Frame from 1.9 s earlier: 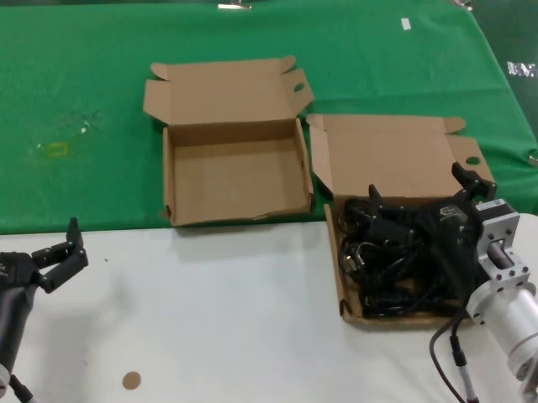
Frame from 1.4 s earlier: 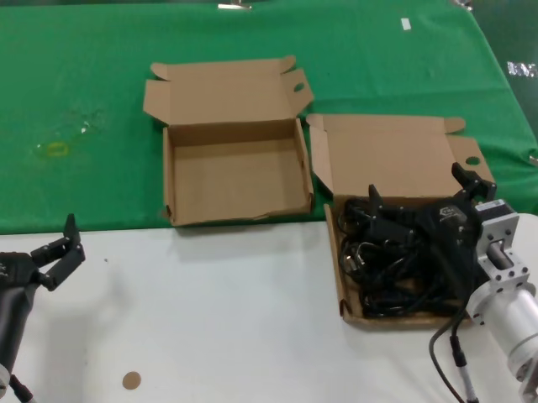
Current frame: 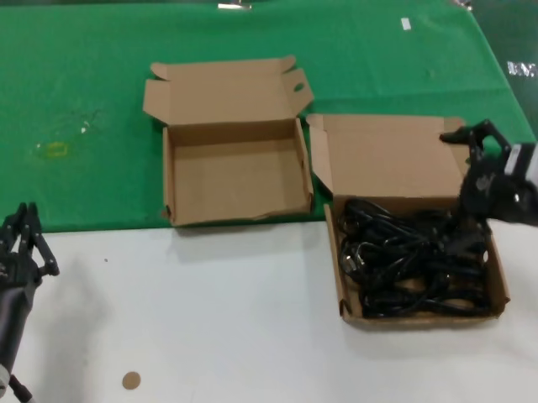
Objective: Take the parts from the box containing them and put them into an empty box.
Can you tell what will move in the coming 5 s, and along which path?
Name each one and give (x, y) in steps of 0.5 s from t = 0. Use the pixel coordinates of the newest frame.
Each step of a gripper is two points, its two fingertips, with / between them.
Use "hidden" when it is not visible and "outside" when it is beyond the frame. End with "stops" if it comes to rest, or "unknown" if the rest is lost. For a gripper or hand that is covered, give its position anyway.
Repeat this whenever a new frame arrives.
bundled black power cord: (407, 254) (407, 254) (407, 254) (405, 252) (405, 246) (408, 228) (362, 189) (297, 161) (240, 147) (230, 144) (229, 152)
robot's right gripper: (414, 222)/(444, 142) (440, 285)/(435, 201) (429, 278)/(422, 202) (420, 269)/(414, 211) (420, 261)/(415, 229) (426, 243)/(423, 228) (382, 191)/(381, 175) (292, 160)/(290, 145) (242, 150)/(240, 135) (239, 149)/(237, 135) (241, 148)/(240, 129)

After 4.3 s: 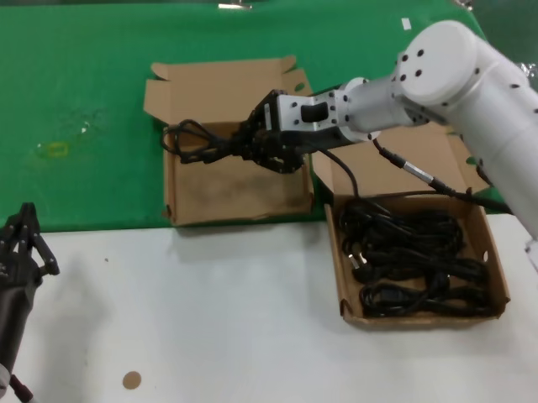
bundled black power cord: (230, 145) (230, 142) (228, 166) stops
robot's left gripper: (29, 209)/(36, 208) (29, 209)/(36, 208) (29, 209)/(36, 208) (29, 209)/(36, 208) (25, 209)/(40, 208) (8, 213)/(54, 210) outside/(68, 214) outside/(75, 218) stops
robot's right gripper: (240, 150)/(238, 136) (239, 146)/(238, 132) (244, 152)/(242, 123) (245, 152)/(242, 98) (238, 166)/(244, 98) (237, 176)/(266, 107) (259, 180)/(307, 123) (302, 184)/(365, 142) (358, 190)/(435, 165) (378, 192)/(457, 172) (378, 192)/(457, 172)

